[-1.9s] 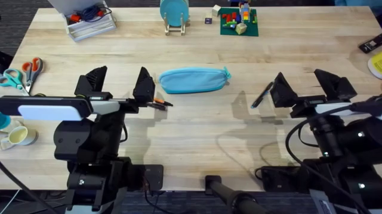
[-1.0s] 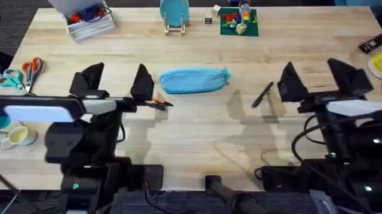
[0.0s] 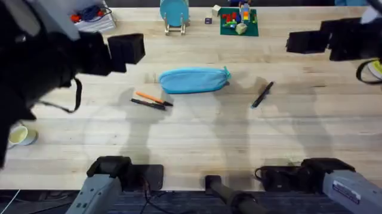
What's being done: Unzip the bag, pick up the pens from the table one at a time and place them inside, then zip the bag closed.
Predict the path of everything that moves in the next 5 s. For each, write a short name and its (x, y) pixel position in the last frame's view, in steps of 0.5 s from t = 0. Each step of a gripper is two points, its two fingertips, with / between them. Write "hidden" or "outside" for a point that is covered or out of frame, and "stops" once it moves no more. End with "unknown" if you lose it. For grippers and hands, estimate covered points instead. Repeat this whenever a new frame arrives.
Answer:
robot's left gripper: (89, 34)/(132, 37) (121, 51)/(154, 53) (127, 61)/(157, 62) (130, 61)/(157, 73) (128, 46)/(150, 72) (146, 51)/(158, 82) (148, 55)/(155, 85) (155, 55)/(160, 83) (161, 62)/(163, 87) (164, 64)/(166, 86) (165, 62)/(167, 84)
robot's right gripper: (291, 42)/(327, 39) (281, 46)/(314, 45) stops

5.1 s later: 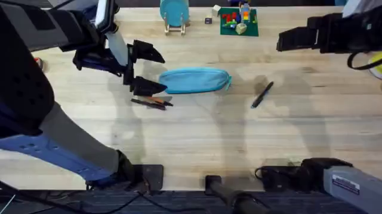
robot's left gripper: (165, 62)/(167, 84) (165, 62)/(167, 84) (166, 69)/(167, 77) (167, 73)/(167, 73) stops
robot's right gripper: (281, 46)/(313, 45) (281, 46)/(313, 45) (281, 46)/(313, 45) (281, 46)/(313, 45) (279, 52)/(310, 51) (278, 54)/(308, 54) (274, 57)/(303, 51) (272, 60)/(299, 48) (270, 64)/(294, 48) (250, 69)/(265, 56) (245, 71)/(255, 57)

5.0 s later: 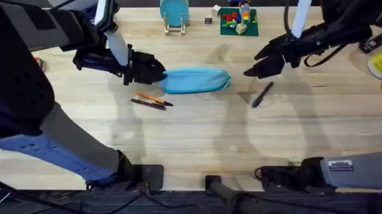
robot's right gripper: (245, 71)/(255, 57) (246, 65)/(253, 53) (241, 69)/(246, 59) (240, 70)/(244, 59) (234, 75)/(238, 65) (229, 80)/(233, 69) (226, 81)/(230, 70) (225, 82)/(227, 73) (226, 83)/(228, 74) (227, 79)/(227, 78) (227, 78)/(227, 78)

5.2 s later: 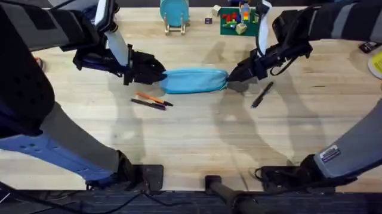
robot's right gripper: (228, 78)/(228, 78) (231, 73)/(231, 73) (229, 70)/(229, 70) (228, 69)/(228, 69) (222, 61)/(222, 61) (207, 68)/(207, 68) (195, 71)/(195, 71) (187, 72)/(187, 72) (179, 76)/(179, 76) (175, 75)/(175, 75) (172, 75)/(172, 75)

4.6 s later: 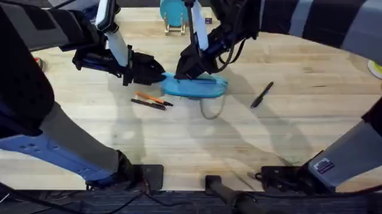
robot's left gripper: (166, 74)/(166, 74) (166, 75)/(166, 75) (166, 74)/(166, 74) (166, 73)/(166, 76) (166, 64)/(167, 86) (165, 63)/(166, 85) (159, 59)/(157, 87) (147, 54)/(151, 87) (134, 59)/(150, 86) (127, 63)/(150, 84) (127, 63)/(150, 84)
robot's right gripper: (174, 75)/(174, 75) (172, 75)/(172, 75) (167, 91)/(165, 67) (179, 73)/(182, 55) (193, 58)/(198, 42) (202, 51)/(209, 34) (211, 59)/(219, 41) (225, 64)/(231, 39) (231, 68)/(238, 42) (231, 68)/(238, 42) (235, 55)/(235, 54)

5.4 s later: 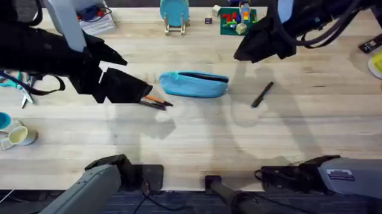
robot's right gripper: (235, 54)/(235, 54) (238, 62)/(238, 62) (233, 70)/(233, 70) (229, 73)/(229, 73) (224, 74)/(224, 74) (221, 73)/(221, 73) (219, 78)/(219, 78) (213, 88)/(213, 88) (212, 97)/(213, 79) (212, 97)/(213, 78) (206, 82)/(212, 65)

